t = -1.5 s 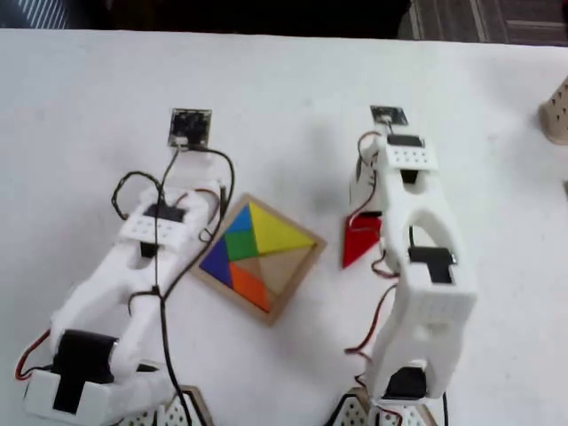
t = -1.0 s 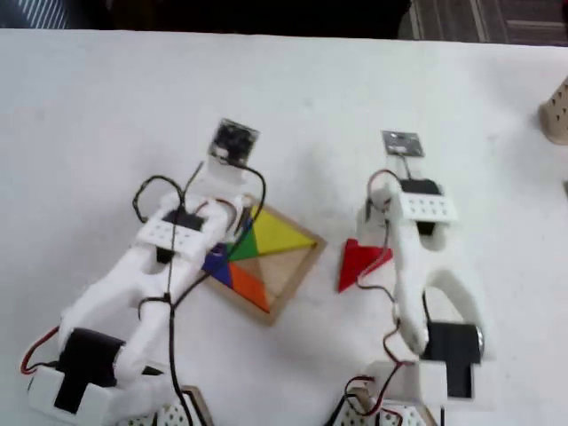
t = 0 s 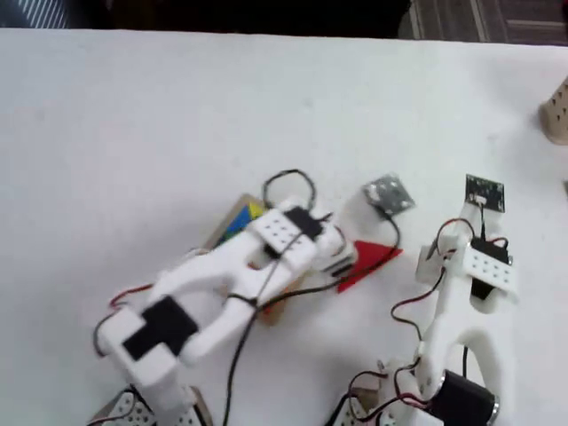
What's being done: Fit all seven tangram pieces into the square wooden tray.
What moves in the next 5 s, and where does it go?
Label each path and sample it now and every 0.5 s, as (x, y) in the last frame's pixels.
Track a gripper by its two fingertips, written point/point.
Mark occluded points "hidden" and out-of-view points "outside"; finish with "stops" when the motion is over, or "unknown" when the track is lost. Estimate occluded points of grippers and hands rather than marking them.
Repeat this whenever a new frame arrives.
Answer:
left gripper: (329, 256)/(335, 264) (349, 252)/(358, 284) (369, 249)/(380, 303) (362, 244)/(377, 291) (355, 239)/(375, 279) (348, 234)/(371, 269) (342, 230)/(362, 266) (339, 230)/(357, 267) (348, 239)/(360, 279) (351, 241)/(364, 281) (355, 241)/(374, 279)
right gripper: (423, 280)/(433, 283) (423, 280)/(433, 283) (422, 280)/(432, 283) (441, 280)/(450, 285) (460, 281)/(468, 286) (476, 286)/(484, 293) (474, 306)/(482, 313) (455, 306)/(463, 311) (451, 306)/(460, 311) (443, 308)/(452, 312) (437, 310)/(447, 314)

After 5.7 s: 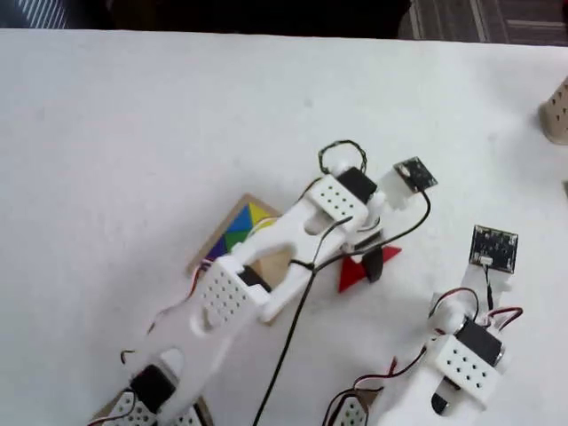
red triangle tangram piece: (362, 260) (360, 255) (361, 253) (364, 242) (363, 234) (363, 234) (363, 234) (363, 234) (363, 234) hidden (363, 234)
left gripper: (358, 243)/(374, 282) (359, 243)/(371, 272) (359, 241)/(372, 269) (351, 222)/(367, 245) (324, 189)/(343, 207) (287, 169)/(309, 184) (230, 149)/(255, 158) (183, 152)/(213, 157) (155, 180)/(190, 185) (148, 208)/(184, 214) (149, 215)/(190, 218)
right gripper: (436, 319)/(446, 322) (435, 319)/(445, 322) (434, 319)/(444, 321) (435, 319)/(444, 322) (436, 319)/(446, 322) (436, 319)/(446, 322) (434, 319)/(444, 322) (402, 293)/(412, 295) (352, 262)/(363, 261) (318, 270)/(328, 267) (306, 283)/(317, 280)

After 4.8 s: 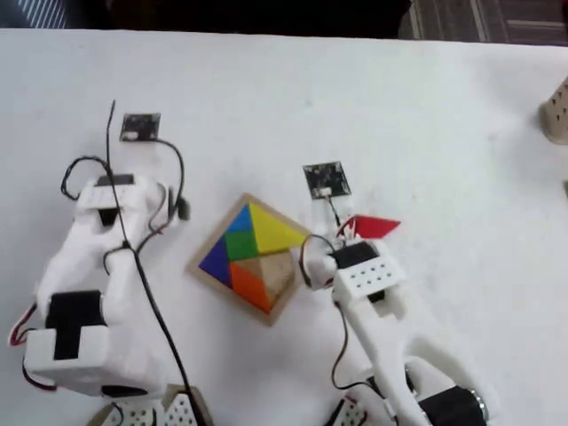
square wooden tray with tangram pieces: (257, 258) (257, 258) (255, 258) (253, 256) (253, 256) (253, 256) (253, 256) (253, 255) (261, 240) (284, 215) (316, 186)
right gripper: (305, 281)/(316, 278) (307, 286)/(319, 282) (302, 273)/(317, 270) (299, 258)/(320, 258) (295, 256)/(321, 255) (299, 256)/(323, 255) (299, 254)/(318, 253) (300, 248)/(315, 247) (299, 219)/(314, 217) (320, 191)/(335, 191) (355, 166)/(368, 172)

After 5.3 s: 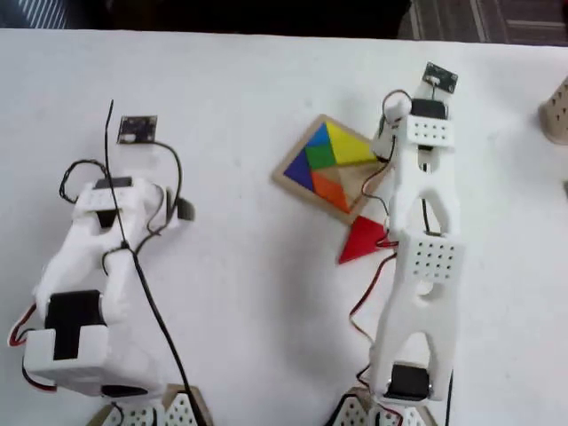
red triangle tangram piece: (368, 239) (368, 239) (368, 239) (361, 252) (350, 273) (341, 282) (333, 283) (326, 284) (314, 275) (305, 273) (290, 274)
left gripper: (147, 217)/(193, 218) (152, 219)/(192, 223) (154, 220)/(183, 224) (156, 227)/(180, 231) (157, 237)/(181, 242) (157, 241)/(181, 247) stops
right gripper: (376, 152)/(389, 160) (377, 171)/(392, 180) (376, 202)/(391, 208) (369, 230)/(383, 232) (361, 258)/(374, 258) (354, 277)/(366, 275) (348, 291)/(359, 286) (343, 304)/(352, 296) (316, 306)/(326, 298) (328, 281)/(339, 276) (323, 277)/(334, 273)

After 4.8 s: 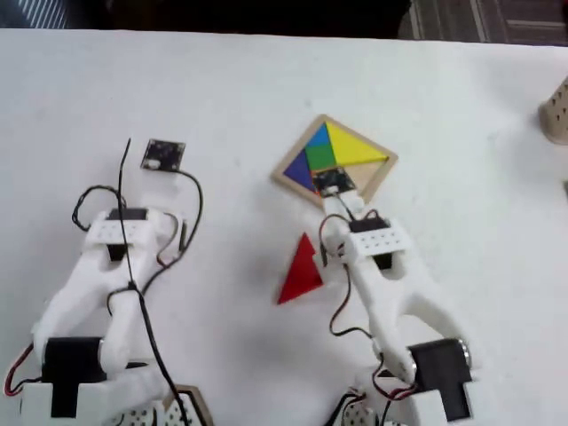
red triangle tangram piece: (302, 273) (274, 274) (246, 276) (234, 276) (234, 276) (234, 276) (234, 276) (234, 276) (232, 275) (225, 269) (216, 261)
left gripper: (157, 241)/(181, 247) (161, 243)/(185, 248) (165, 244)/(188, 250) (179, 257)/(201, 264) (198, 272)/(225, 284) (216, 268)/(269, 291) (217, 268)/(268, 293) (217, 268)/(266, 294) (217, 268)/(258, 290) (208, 262)/(249, 282) (197, 254)/(237, 271)
right gripper: (325, 280)/(335, 275) (320, 274)/(331, 270) (316, 269)/(327, 265) (332, 266)/(342, 263) (355, 265)/(366, 264) stops

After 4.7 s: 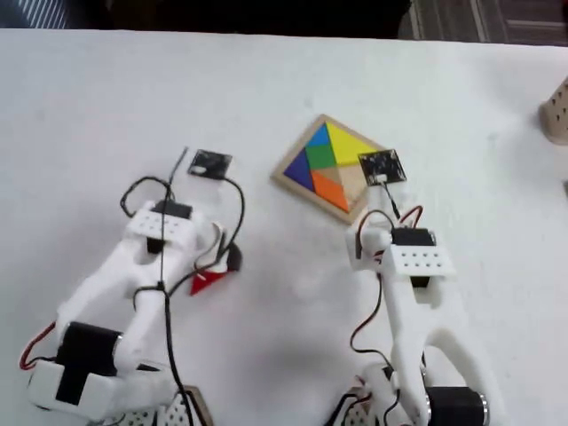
red triangle tangram piece: (216, 261) (216, 261) (211, 253) (211, 253) (212, 254) (211, 251) (210, 248) (213, 245) (215, 244) stops
left gripper: (197, 254)/(237, 271) (197, 254)/(237, 271) (193, 248)/(217, 257) (192, 248)/(217, 256) (196, 250)/(244, 269) (195, 249)/(240, 268) (193, 249)/(237, 267) (197, 243)/(225, 254) (198, 241)/(223, 251) (200, 240)/(224, 250) (203, 239)/(228, 249)

